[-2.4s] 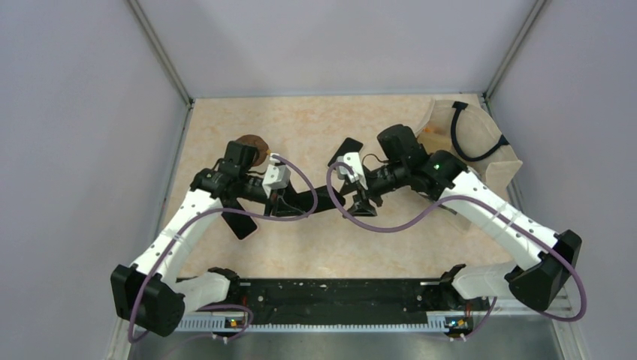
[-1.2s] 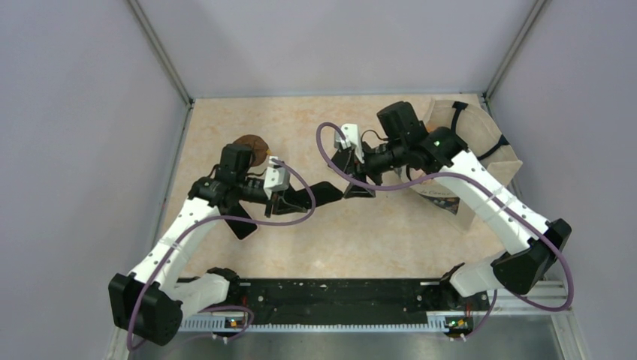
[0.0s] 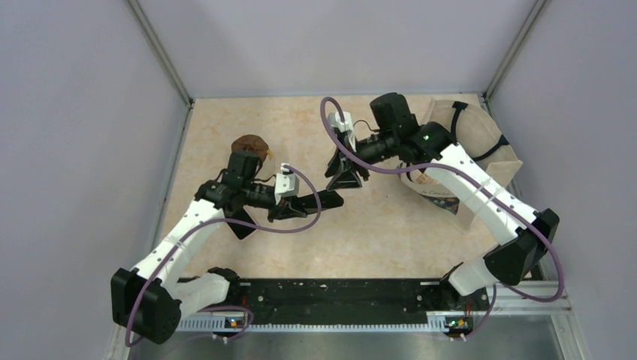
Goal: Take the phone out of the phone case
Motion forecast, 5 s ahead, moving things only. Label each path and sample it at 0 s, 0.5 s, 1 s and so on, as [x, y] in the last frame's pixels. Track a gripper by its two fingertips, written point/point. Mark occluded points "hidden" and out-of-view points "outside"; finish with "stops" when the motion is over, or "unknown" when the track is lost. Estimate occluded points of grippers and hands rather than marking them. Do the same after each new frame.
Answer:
black phone: [317, 203] [317, 203] [317, 204] [315, 208] [314, 212] [316, 206] [317, 196] [315, 187] stops
black phone case: [317, 203] [317, 203] [317, 204] [315, 208] [314, 212] [316, 206] [317, 196] [315, 187] stops
robot's left gripper: [308, 211]/[308, 215] [308, 211]/[307, 215] [307, 212]/[307, 215] [305, 218]/[305, 222] [303, 223]/[303, 226] [304, 217]/[304, 221] [309, 204]/[309, 207] [309, 200]/[309, 203] [304, 193]/[304, 197] [305, 197]/[305, 201] [307, 198]/[307, 202]
robot's right gripper: [326, 188]/[325, 176] [326, 191]/[325, 180] [327, 191]/[326, 182] [327, 191]/[326, 187] [326, 196]/[326, 192] [329, 200]/[328, 195] [334, 197]/[334, 192] [342, 191]/[342, 181] [357, 200]/[357, 189] [340, 189]/[339, 178] [335, 190]/[334, 179]

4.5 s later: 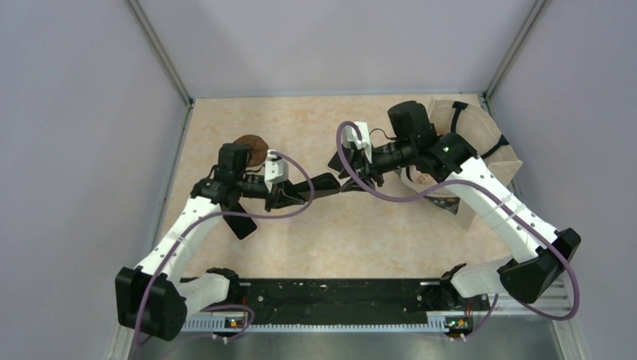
black phone: [315, 188] [315, 188] [316, 188] [316, 188] [316, 192] [316, 190] [317, 189] [319, 195] [321, 203] stops
black phone case: [315, 188] [315, 188] [316, 188] [316, 188] [316, 192] [316, 190] [317, 189] [319, 195] [321, 203] stops
robot's left gripper: [305, 197]/[306, 201] [307, 198]/[307, 202] [307, 198]/[307, 202] [307, 199]/[307, 202] [306, 202]/[306, 205] [307, 201]/[307, 204] [312, 197]/[312, 200] [311, 184]/[313, 195] [305, 173]/[310, 185] [321, 172]/[325, 181] [327, 174]/[331, 184]
robot's right gripper: [340, 189]/[338, 178] [335, 189]/[333, 179] [335, 190]/[333, 180] [334, 191]/[333, 181] [332, 191]/[331, 182] [328, 198]/[327, 189] [324, 191]/[324, 190] [333, 200]/[333, 199] stops

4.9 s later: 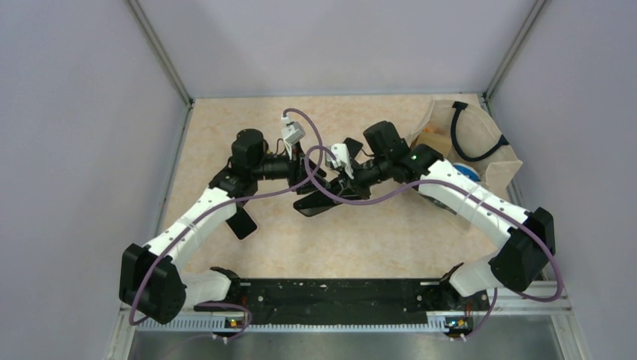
black phone: [320, 201] [322, 203] [328, 203] [340, 197] [351, 191] [356, 189] [358, 186] [358, 187] [355, 190] [350, 194] [343, 195]
black phone case: [320, 201] [322, 203] [319, 203] [306, 197] [293, 192] [292, 182] [294, 173] stops
robot's left gripper: [327, 174]/[331, 184] [331, 177]/[335, 186] [338, 188]/[338, 189] [319, 178]/[320, 179] [299, 176]/[300, 177] [294, 167]/[296, 167] [294, 158]/[296, 158] [286, 156]/[300, 153] [295, 137]/[310, 146] [337, 177]/[340, 198] [349, 191]/[350, 201]
robot's right gripper: [334, 200]/[334, 198] [336, 202]/[336, 200] [337, 202]/[337, 201] [339, 196]/[339, 194] [363, 191]/[363, 190] [368, 191]/[369, 190] [370, 189]/[371, 187] [370, 189]/[370, 188] [366, 191]/[367, 190] [357, 195]/[357, 194] [356, 197]/[356, 196]

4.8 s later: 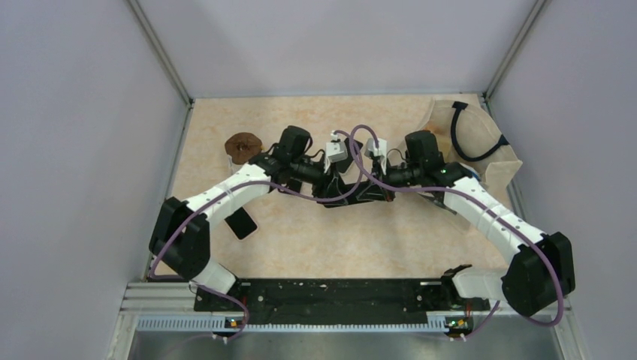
black phone: [349, 194] [330, 199] [311, 204] [293, 208] [286, 212] stops
phone with pale rim: [345, 155] [345, 155] [345, 155] [345, 155] [345, 155] [345, 155] [345, 155] [345, 155] [345, 155] [347, 156] [353, 168]
robot's left gripper: [346, 189]/[348, 203] [350, 200]/[350, 202] [317, 203]/[318, 203] [294, 211]/[296, 211] [286, 209]/[290, 208] [277, 211]/[287, 208] [270, 201]/[290, 197] [260, 174]/[283, 178] [252, 173]/[276, 182] stops
robot's right gripper: [357, 196]/[357, 195] [356, 200]/[356, 198] [358, 200]/[364, 179] [361, 196]/[368, 176] [360, 194]/[368, 173] [360, 193]/[368, 172] [359, 190]/[370, 168] [342, 160]/[359, 137] [330, 146]/[350, 131] [339, 143]/[358, 134] [340, 155]/[357, 146]

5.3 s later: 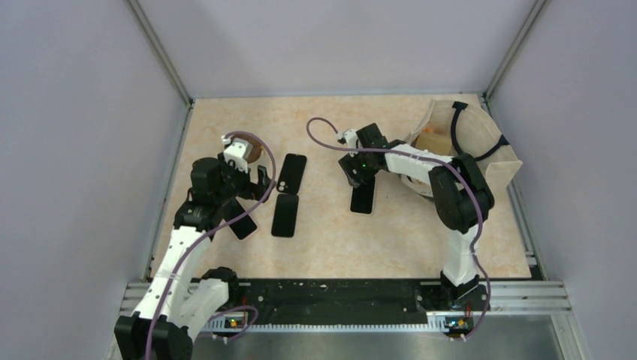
phone with pale rim: [363, 194] [373, 214] [373, 214] [373, 214] [372, 214] [369, 216] stops
robot's left gripper: [249, 173]/[275, 182] [243, 172]/[269, 180] [241, 172]/[267, 180] [240, 172]/[266, 180] [239, 173]/[265, 181] [236, 173]/[263, 180] stops
robot's right gripper: [351, 184]/[364, 173] [364, 204]/[381, 183] [370, 210]/[390, 194] [369, 218]/[388, 205] [365, 216]/[383, 203] [354, 223]/[370, 205] [353, 225]/[370, 205] [353, 224]/[370, 204] [354, 225]/[371, 204] [358, 227]/[375, 206] [360, 225]/[373, 208]

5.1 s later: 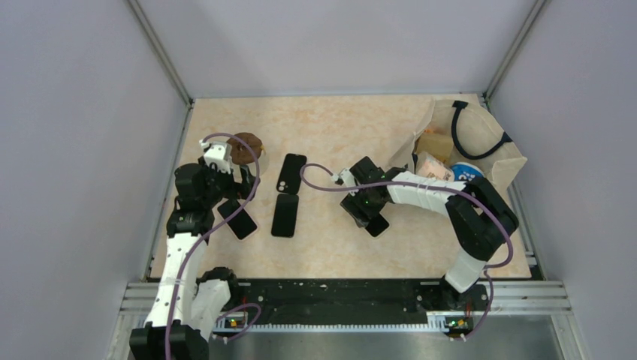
phone with pale rim: [369, 219] [368, 216] [365, 210] [342, 193] [334, 190] [336, 186] [333, 183] [328, 183] [323, 176] [320, 172] [319, 171]
robot's left gripper: [232, 173]/[258, 178] [232, 174]/[258, 178] [245, 174]/[267, 178] [291, 158]/[306, 164] [307, 162]/[319, 166] [317, 173]/[322, 174] [322, 174]/[323, 174] [317, 175]/[318, 175] [311, 172]/[312, 173] [305, 157]/[306, 160] [302, 161]/[302, 164]
robot's right gripper: [361, 224]/[373, 209] [362, 223]/[375, 208] [356, 214]/[369, 198] [329, 190]/[340, 170] [322, 197]/[331, 174] [325, 190]/[335, 167] [327, 189]/[337, 167] [329, 187]/[343, 158] [349, 162]/[369, 134] [339, 161]/[355, 133] [342, 177]/[348, 147]

